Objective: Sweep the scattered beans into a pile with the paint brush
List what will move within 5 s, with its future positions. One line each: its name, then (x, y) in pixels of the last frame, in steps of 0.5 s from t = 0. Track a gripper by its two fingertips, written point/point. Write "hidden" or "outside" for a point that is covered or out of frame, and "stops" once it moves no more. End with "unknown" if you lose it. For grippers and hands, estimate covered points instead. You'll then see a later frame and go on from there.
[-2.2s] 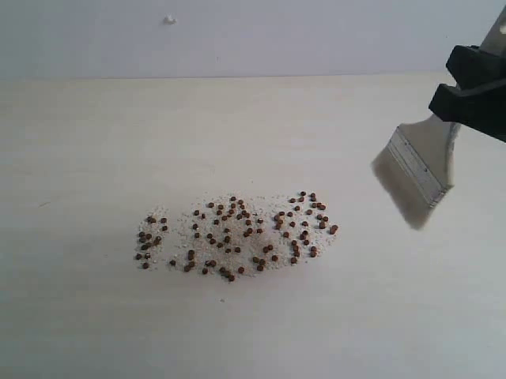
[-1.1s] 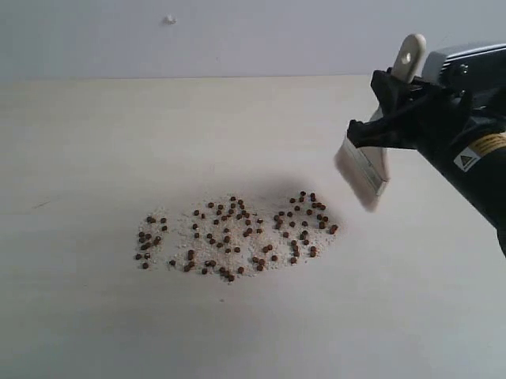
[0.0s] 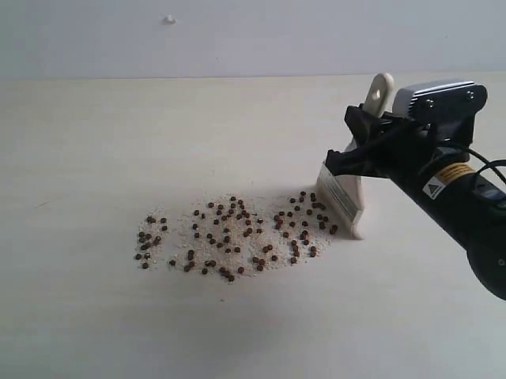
paint brush with pale wooden handle: (353, 166) (324, 167) (320, 162) (351, 170) (373, 182) (361, 194) (332, 198) (329, 177) (336, 149) (322, 147) (293, 163)
red-brown beans with white grains: (236, 236) (231, 237) (229, 237) (229, 237) (229, 237) (228, 237) (224, 237) stops
robot's right gripper: (346, 114)/(354, 113) (321, 115)/(329, 114) (322, 107)/(330, 107) (348, 79)/(357, 79) (386, 119)/(395, 120) (379, 131)/(388, 132) (336, 135)/(343, 136) (337, 112)/(344, 113) (352, 72)/(361, 72) (320, 100)/(328, 99) (290, 109)/(297, 108)

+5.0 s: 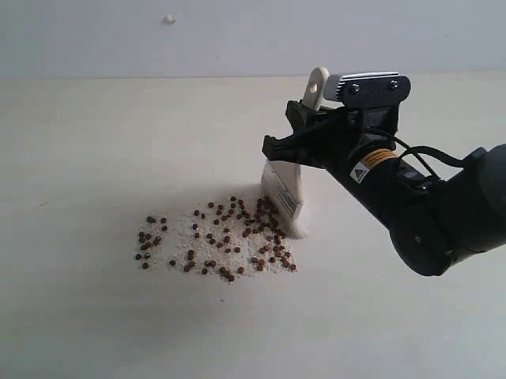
paint brush with pale wooden handle: (293, 163) (284, 160) (311, 136) (330, 125) (327, 131) (317, 131) (299, 138) (257, 142) (182, 156) (136, 183) (138, 193)
robot's right gripper: (290, 109)/(297, 108) (277, 111)/(285, 110) (326, 75)/(334, 75) (331, 65)/(340, 64) (330, 70)/(338, 70) (330, 58)/(339, 58) (312, 65)/(321, 65) (277, 71)/(285, 73) (196, 91)/(206, 93) (125, 126)/(136, 126) (136, 140)/(147, 140)

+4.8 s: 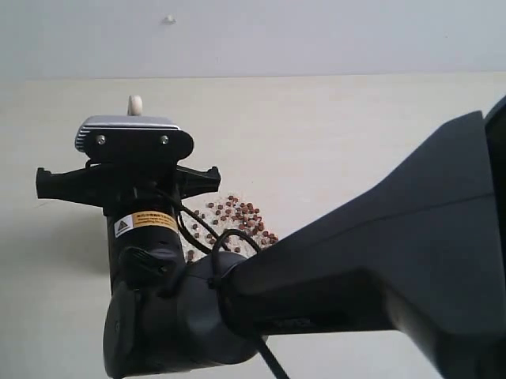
paint brush with pale wooden handle: (130, 192) (150, 194) (170, 195) (161, 175) (149, 158) (150, 178) (175, 183) (192, 180) (187, 162) (195, 158) (210, 197)
red-brown beans with white grains: (219, 239) (225, 239) (232, 239) hidden hidden (233, 239) (239, 239) (244, 239) stops
robot's right gripper: (123, 129)/(134, 129) (157, 147)/(167, 147) (183, 144)/(193, 143) (176, 124)/(186, 123) (146, 87)/(156, 88) (159, 113)/(169, 115) (197, 127)/(206, 128) (231, 122)/(239, 123) (210, 90)/(219, 91) (200, 64)/(211, 65) (205, 127)/(216, 126)

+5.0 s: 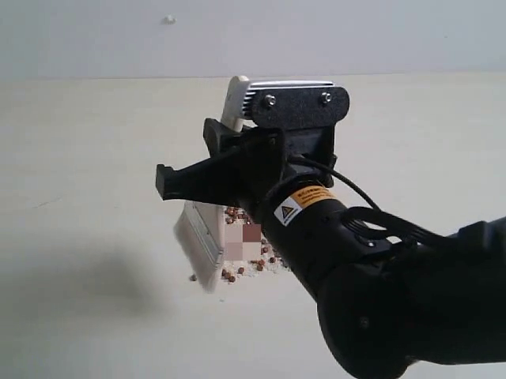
paint brush with pale wooden handle: (210, 197) (207, 229) (232, 224) (243, 203) (246, 160) (222, 168) (217, 159) (212, 149) (226, 115) (262, 72) (278, 89)
red-brown beans with white grains: (244, 239) (248, 239) (257, 238) (259, 238) (259, 238) (259, 238) hidden hidden hidden (262, 235) (262, 235)
robot's right gripper: (205, 127)/(216, 126) (206, 166)/(216, 166) (240, 159)/(250, 158) (229, 146)/(239, 144) (266, 83)/(275, 86) (246, 115)/(254, 118) (267, 130)/(275, 133) (269, 122)/(277, 125) (219, 61)/(229, 63) outside (267, 24)/(272, 19)

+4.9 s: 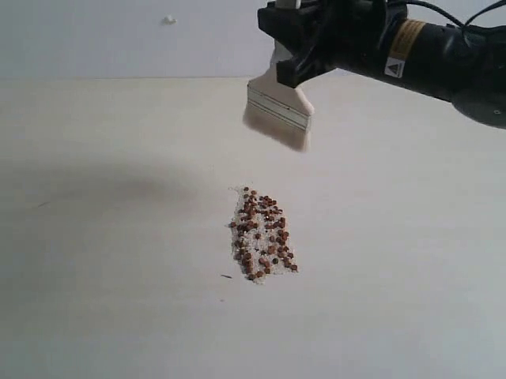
paint brush with pale wooden handle: (280, 82) (270, 116) (265, 107) (266, 118) (267, 129) (260, 118) (253, 104) (250, 126) (245, 132) (243, 131) (238, 124)
robot's right gripper: (260, 17)/(266, 13) (248, 68)/(249, 65) (242, 64)/(244, 61) (234, 94)/(235, 91) (235, 102)/(236, 100) (235, 84)/(236, 81) (239, 67)/(241, 64) (222, 81)/(224, 79) (212, 95)/(214, 92) (212, 86)/(213, 84) (206, 63)/(207, 59)

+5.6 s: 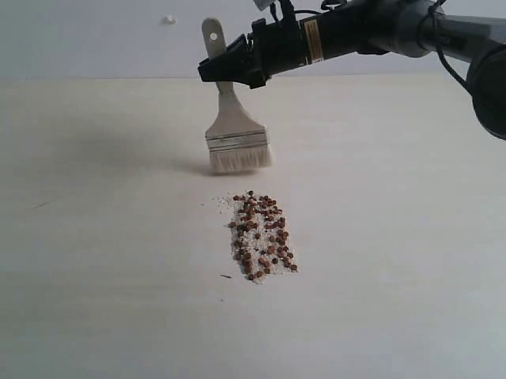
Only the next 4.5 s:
paint brush with pale wooden handle: (232, 115) (228, 132) (244, 136) (288, 136) (319, 188) (334, 239) stops
robot's right gripper: (203, 70)/(204, 67) (193, 101)/(195, 99) (192, 87)/(194, 85) (231, 41)/(233, 39) (284, 169)/(285, 165) (285, 173)/(286, 170) stops

